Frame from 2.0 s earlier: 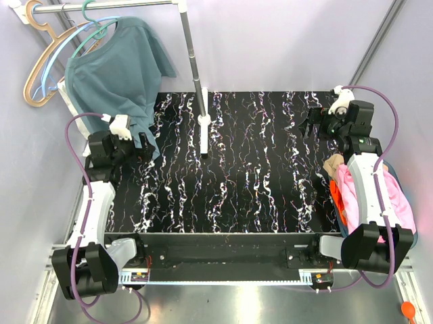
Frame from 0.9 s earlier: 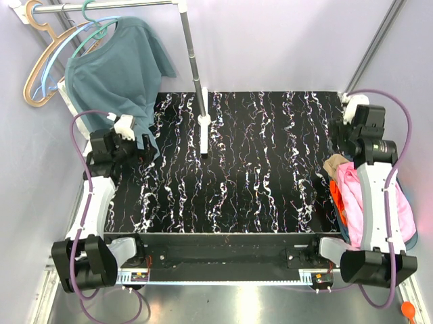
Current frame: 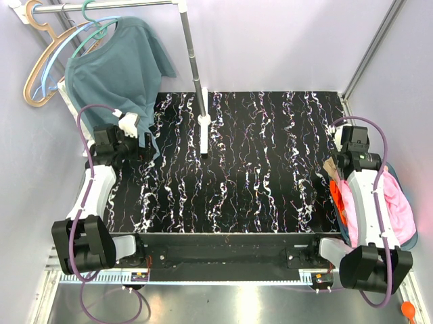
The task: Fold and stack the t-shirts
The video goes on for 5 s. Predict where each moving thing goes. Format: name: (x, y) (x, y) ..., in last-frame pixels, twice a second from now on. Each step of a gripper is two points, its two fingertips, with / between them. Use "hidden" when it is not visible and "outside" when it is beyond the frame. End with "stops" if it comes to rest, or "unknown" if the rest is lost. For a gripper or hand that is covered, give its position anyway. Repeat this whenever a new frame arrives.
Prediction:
pink t-shirt: (373, 202) (373, 202) (361, 152) (333, 106) (270, 138) (201, 162) (203, 163) (203, 163) (203, 163) (204, 162) (195, 143)
robot's left gripper: (135, 146)/(156, 150) (134, 147)/(155, 152) (134, 146)/(155, 151) (132, 143)/(153, 148) (138, 139)/(160, 145) (151, 143)/(171, 153) (169, 166)/(183, 181) (171, 180)/(181, 192) (181, 182)/(188, 191) (188, 186)/(188, 186) (182, 102)/(182, 103)
robot's right gripper: (349, 174)/(364, 169) (358, 171)/(362, 170) (377, 119)/(377, 119) (366, 55)/(366, 55) (262, 100)/(262, 100) (247, 126)/(263, 113) (261, 154)/(278, 140) (264, 161)/(280, 147) (266, 166)/(282, 153) (267, 171)/(284, 158) (268, 177)/(284, 165)

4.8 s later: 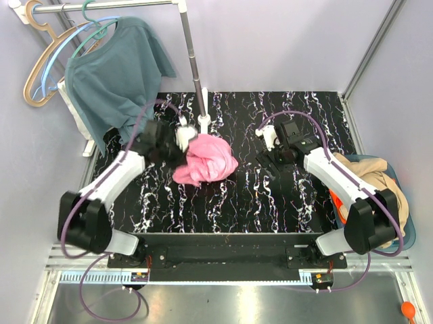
pink t-shirt: (205, 160) (186, 125) (195, 139) (175, 119) (174, 128) (180, 136) (188, 143) (197, 150) (200, 157) (200, 161) (202, 164)
robot's left gripper: (187, 163)/(187, 163) (171, 63)/(172, 64) (166, 45)/(167, 45) (134, 15)/(135, 15) (157, 49)/(158, 49) (174, 8)/(175, 8) (198, 52)/(198, 53) (173, 60)/(173, 61) (178, 77)/(181, 80) (166, 93)/(173, 99) (165, 101)/(172, 107)
robot's right gripper: (268, 175)/(284, 162) (267, 175)/(283, 163) (248, 160)/(263, 151) (244, 167)/(258, 159) (233, 170)/(245, 162) (255, 159)/(270, 152) (270, 161)/(286, 155) (272, 167)/(288, 160) (257, 185)/(270, 176) (237, 189)/(246, 179) (228, 200)/(236, 189)

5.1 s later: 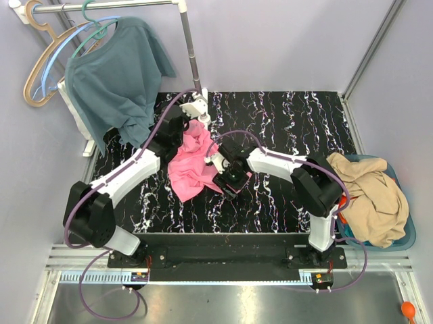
pink t-shirt: (202, 164) (203, 162) (205, 160) (205, 157) (205, 155) (212, 144) (221, 129) (231, 115) (230, 139) (229, 155) (230, 159)
robot's left gripper: (164, 103)/(171, 109) (159, 116)/(168, 124) (183, 177)/(186, 188) (185, 196)/(186, 206) (188, 198)/(189, 205) (187, 187)/(187, 187) (157, 91)/(157, 91) (151, 71)/(152, 71) (158, 105)/(158, 105) (174, 145)/(174, 145) (189, 141)/(189, 141)
robot's right gripper: (228, 200)/(236, 190) (234, 192)/(234, 192) (241, 175)/(241, 175) (247, 167)/(247, 167) (247, 167)/(247, 167) (254, 159)/(254, 159) (287, 107)/(287, 107) (305, 82)/(305, 82) (298, 131)/(298, 131) (291, 173)/(291, 173) (283, 173)/(284, 172)

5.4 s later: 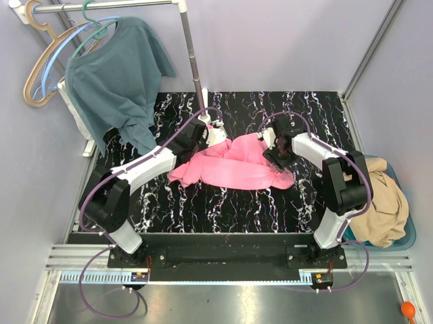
pink t-shirt: (231, 161) (231, 161) (231, 161) (231, 161) (231, 161) (230, 161) (228, 149) (233, 124) (241, 101) (221, 111) (231, 126)
robot's left gripper: (191, 140)/(191, 140) (191, 142)/(191, 142) (189, 144)/(189, 144) (189, 147)/(189, 147) (188, 151)/(188, 151) (185, 152)/(185, 152) (179, 133)/(179, 133) (166, 85)/(166, 86) (155, 47)/(155, 47) (87, 60)/(87, 60) (118, 37)/(118, 37)
robot's right gripper: (280, 171)/(290, 162) (277, 176)/(287, 168) (273, 192)/(280, 186) (272, 192)/(279, 186) (276, 188)/(277, 187) (279, 186)/(279, 186) (290, 142)/(290, 142) (315, 85)/(315, 85) (332, 50)/(332, 50) (372, 63)/(372, 63) (357, 55)/(357, 55)

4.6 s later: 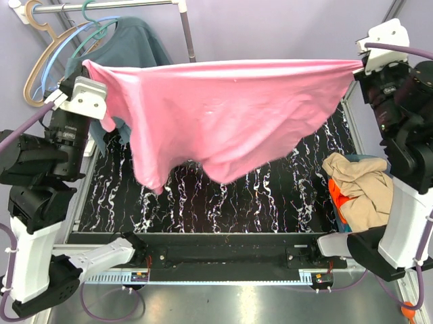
pink t-shirt: (219, 113) (233, 128) (226, 67) (229, 105) (229, 124) (224, 85) (226, 91) (229, 144) (236, 112) (217, 120) (221, 141)
robot's left gripper: (85, 60)/(85, 60) (120, 33)/(120, 33) (116, 1)/(116, 1) (104, 65)/(104, 65) (121, 67)/(121, 67) (134, 13)/(134, 13) (125, 49)/(126, 49) (163, 143)/(163, 143) (141, 68)/(141, 68) (96, 85)/(96, 85) (78, 69)/(79, 69)
robot's right gripper: (374, 62)/(374, 62) (354, 54)/(354, 54) (349, 30)/(349, 30) (357, 68)/(357, 68) (349, 76)/(349, 76) (339, 25)/(339, 25) (348, 60)/(348, 60) (322, 129)/(322, 129) (334, 70)/(334, 70) (344, 78)/(344, 78) (363, 84)/(363, 84)

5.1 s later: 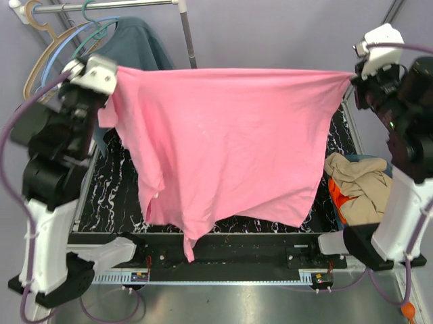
pink t-shirt: (224, 146) (220, 143) (215, 140) (224, 157) (223, 162) (222, 170) stops
robot's left gripper: (93, 55)/(93, 55) (97, 9)/(97, 9) (132, 122)/(132, 122) (162, 196)/(162, 196) (163, 209)/(163, 209) (161, 205)/(160, 226) (154, 149)/(166, 171) (156, 107)/(172, 122) (164, 109)/(178, 124) (163, 115)/(175, 131) (161, 117)/(172, 133)
robot's right gripper: (355, 74)/(355, 74) (346, 37)/(346, 37) (322, 120)/(322, 120) (309, 181)/(309, 181) (310, 193)/(310, 193) (307, 206)/(317, 195) (297, 165)/(316, 153) (285, 124)/(302, 116) (280, 131)/(295, 123) (283, 131)/(298, 122) (289, 132)/(304, 123)

